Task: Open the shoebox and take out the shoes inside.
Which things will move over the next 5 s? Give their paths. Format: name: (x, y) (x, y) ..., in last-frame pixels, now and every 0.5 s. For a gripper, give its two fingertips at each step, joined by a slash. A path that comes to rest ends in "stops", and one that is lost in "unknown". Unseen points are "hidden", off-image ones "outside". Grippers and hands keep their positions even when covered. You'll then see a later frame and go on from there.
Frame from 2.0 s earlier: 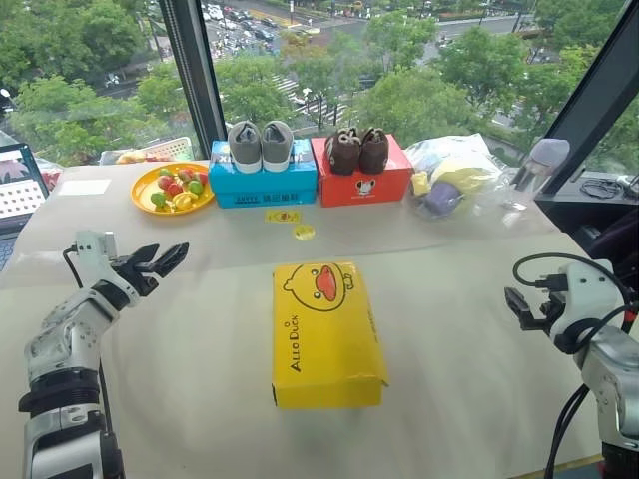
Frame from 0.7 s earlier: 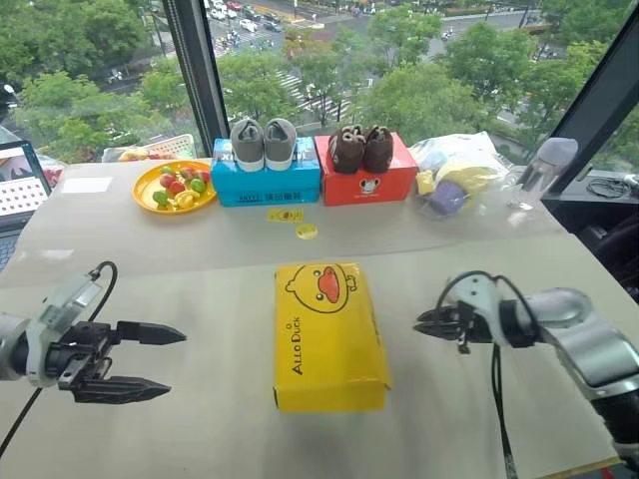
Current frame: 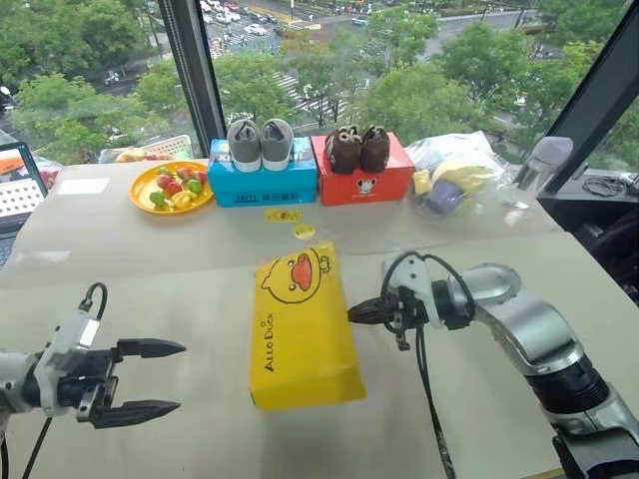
yellow duck shoebox: (306, 329) (298, 317) (260, 339) (260, 339) (260, 339) (262, 338) (265, 335) (266, 332) (267, 329) stops
green shoe: hidden hidden (285, 339) (285, 339) (285, 339) (287, 336) (290, 331) (289, 329) stops
left gripper: (187, 348)/(182, 404) (166, 330)/(161, 386) (113, 288)/(113, 345) (171, 318)/(167, 378) (187, 327)/(182, 383) (189, 328)/(184, 384) (187, 329)/(184, 384) (189, 327)/(187, 382) (194, 323)/(192, 378) (200, 320)/(198, 375) (204, 319)/(202, 373)
right gripper: (347, 312)/(347, 318) (287, 259)/(287, 265) (225, 306)/(225, 311) (270, 258)/(270, 262) (307, 272)/(291, 304) (314, 290)/(298, 323) (311, 309)/(300, 335) (313, 300)/(307, 320) (320, 279)/(319, 290) (332, 271)/(333, 275) (333, 280)/(340, 315)

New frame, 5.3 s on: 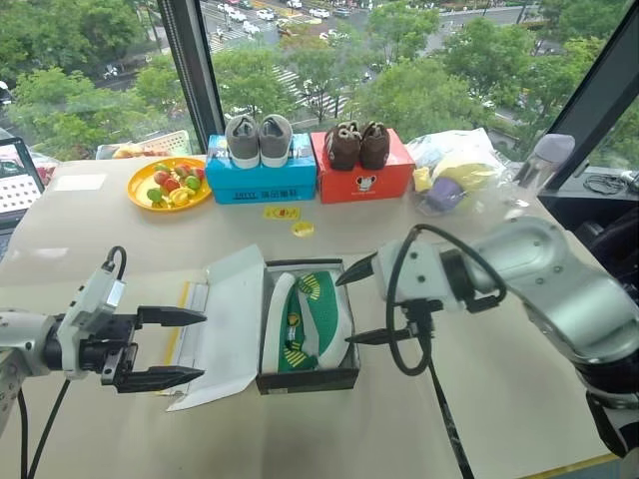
yellow duck shoebox: (268, 326) (268, 326) (268, 324) (265, 319) (261, 313) (259, 310) stops
green shoe: (326, 319) (326, 319) (324, 316) (319, 289) (315, 261) (357, 231) (433, 233) (446, 269) (445, 274) stops
green shoe: (287, 325) (287, 325) (287, 323) (283, 319) (280, 315) (278, 313) stops
right gripper: (334, 284)/(344, 339) (326, 294)/(343, 342) (316, 307)/(338, 347) (311, 277)/(323, 309) (306, 247)/(307, 271) (344, 220)/(340, 239) (415, 234)/(411, 250) (421, 280)/(415, 301) (359, 280)/(354, 299) (280, 263)/(277, 268) (274, 254)/(268, 259)

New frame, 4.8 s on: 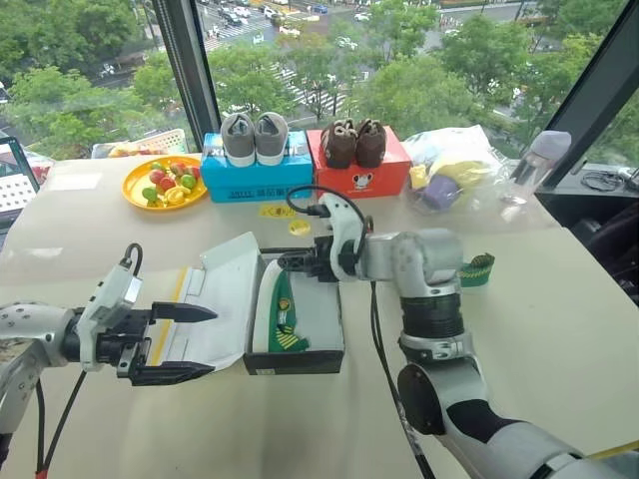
yellow duck shoebox: (258, 309) (253, 310) (254, 309) (257, 307) (258, 306) (252, 307) (256, 309) (259, 314) (256, 310) (256, 287) (260, 290)
green shoe: (277, 310) (270, 311) (272, 311) (277, 309) (277, 307) (271, 308) (280, 312) (283, 318) (281, 309) (281, 269) (311, 231)
right gripper: (280, 258)/(278, 263) (267, 247)/(254, 252) (267, 248)/(252, 257) (274, 244)/(253, 262) (283, 224)/(280, 266) (250, 258)/(283, 295) (260, 289)/(296, 314) (268, 296)/(296, 317) (272, 283)/(288, 298) (282, 236)/(299, 253) (315, 212)/(327, 230)

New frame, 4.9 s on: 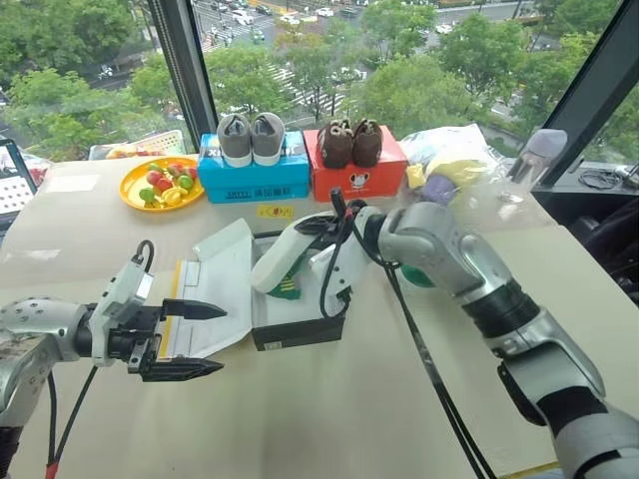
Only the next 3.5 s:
green shoe: (291, 256) (393, 131) (592, 188) (523, 261) (439, 302) (432, 303) (438, 313) (438, 313)
left gripper: (228, 313)/(225, 365) (232, 315)/(228, 368) (238, 311)/(231, 362) (241, 316)/(233, 366) (244, 320)/(234, 370) (240, 314)/(233, 363) (216, 292)/(228, 325) (181, 270)/(218, 278)
right gripper: (295, 228)/(308, 246) (398, 152)/(405, 162) (611, 182)/(602, 194) (530, 265)/(522, 274) (442, 310)/(433, 318) (425, 329)/(418, 333) (431, 355)/(427, 357) (423, 330)/(416, 332)

